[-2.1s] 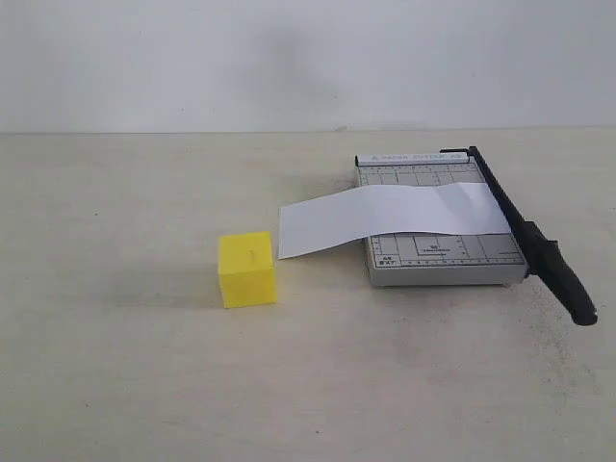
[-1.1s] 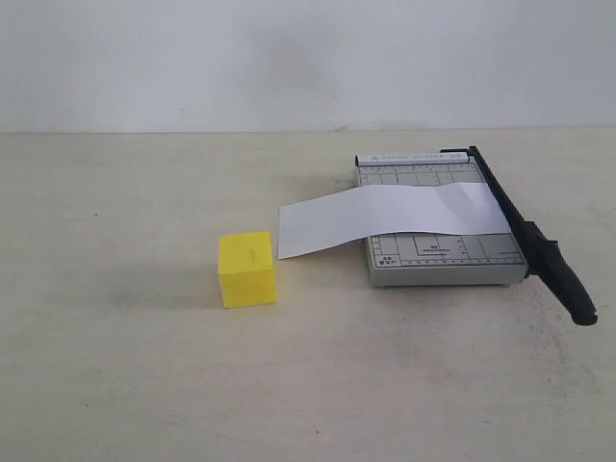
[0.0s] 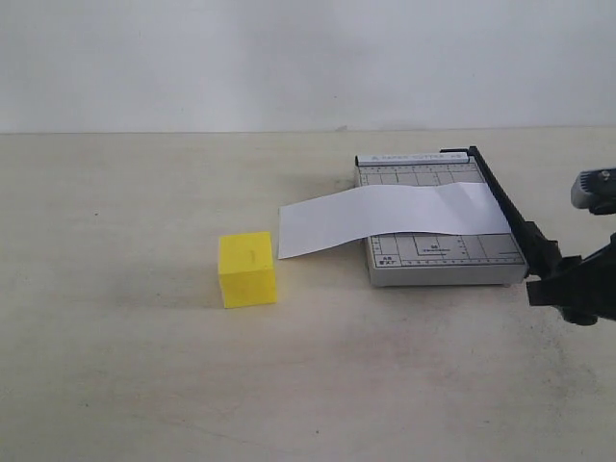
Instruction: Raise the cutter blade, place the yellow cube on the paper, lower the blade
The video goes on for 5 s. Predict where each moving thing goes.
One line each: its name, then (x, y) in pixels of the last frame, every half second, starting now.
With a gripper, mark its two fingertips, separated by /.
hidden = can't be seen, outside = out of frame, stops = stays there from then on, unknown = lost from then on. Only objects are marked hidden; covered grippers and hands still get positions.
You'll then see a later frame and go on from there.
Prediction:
black cutter blade with handle: (535, 241) (536, 239) (544, 209) (549, 184) (551, 178) stops
robot's left gripper: outside outside outside outside outside outside outside outside outside outside (384, 182)/(388, 185)
robot's right gripper: (577, 267)/outside (589, 290)/(609, 290) (601, 240)/outside outside (607, 183)/outside outside outside outside outside outside outside

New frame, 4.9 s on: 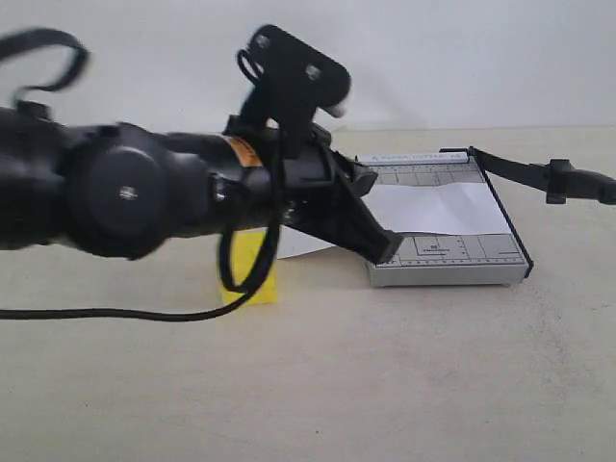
white paper strip: (393, 214) (393, 214) (393, 214) (414, 211) (431, 208) stops
robot's left gripper: (361, 173)/(365, 176) (432, 168)/(436, 169) (417, 184)/(420, 184) (438, 218)/(441, 219) (449, 209)/(453, 210) (450, 119)/(454, 119) (371, 143)/(376, 143) (217, 190)/(222, 191) (212, 287)/(217, 287) (175, 246)/(272, 259) (216, 226)/(302, 234)

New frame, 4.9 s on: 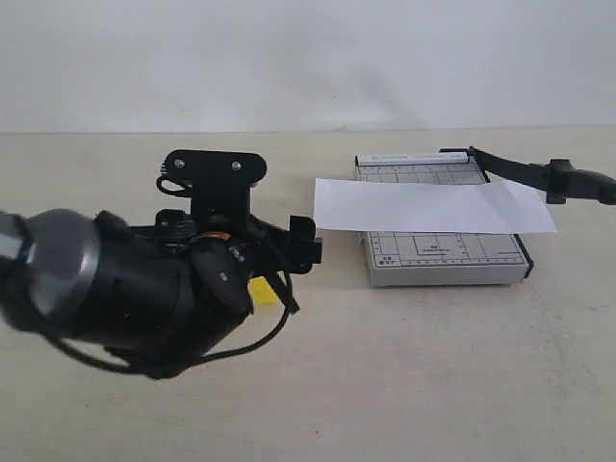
yellow cube: (246, 269) (246, 269) (246, 270) (331, 197) (426, 158) (430, 191) (430, 195) stops
robot's left gripper: (210, 223)/(299, 229) (222, 232)/(303, 237) (234, 234)/(285, 241) (316, 133)/(366, 162) (441, 104)/(487, 135) (448, 149)/(487, 182) (446, 157)/(482, 191) (436, 155)/(488, 209) (434, 45)/(508, 86) (567, 45)/(573, 45) (522, 109)/(527, 108)

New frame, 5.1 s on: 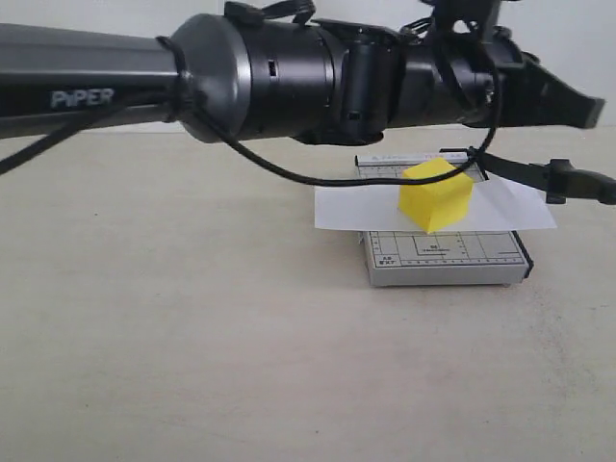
black cutter blade with handle: (551, 178) (551, 178) (551, 178) (551, 178) (551, 178) (551, 178) (551, 178) (551, 178) (550, 181) (547, 195) (539, 229)
robot's left gripper: (535, 86)/(540, 87) (313, 220)/(317, 220) outside outside outside outside outside stops
robot's right gripper: outside outside outside outside outside outside (606, 117)/outside (610, 151)/outside (590, 233)/outside (592, 253)/(612, 254) (574, 321)/(593, 322)

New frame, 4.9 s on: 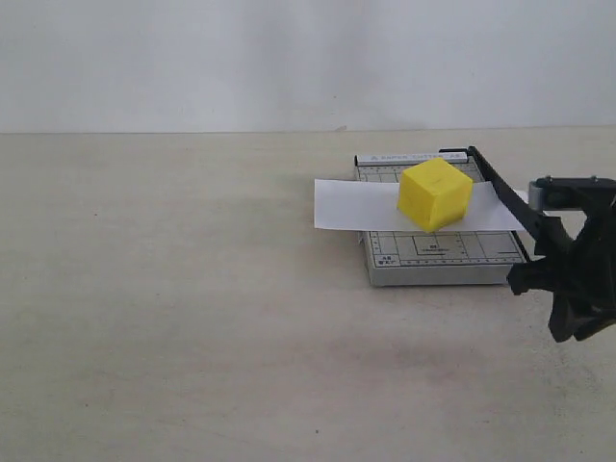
white paper strip: (431, 205) (421, 205) stops
black cutter blade with handle: (540, 227) (537, 238) stops
robot's right gripper: (579, 309)/(598, 310) (569, 341)/(587, 343) (562, 341)/(588, 343) (562, 358)/(614, 362) outside outside outside outside outside stops

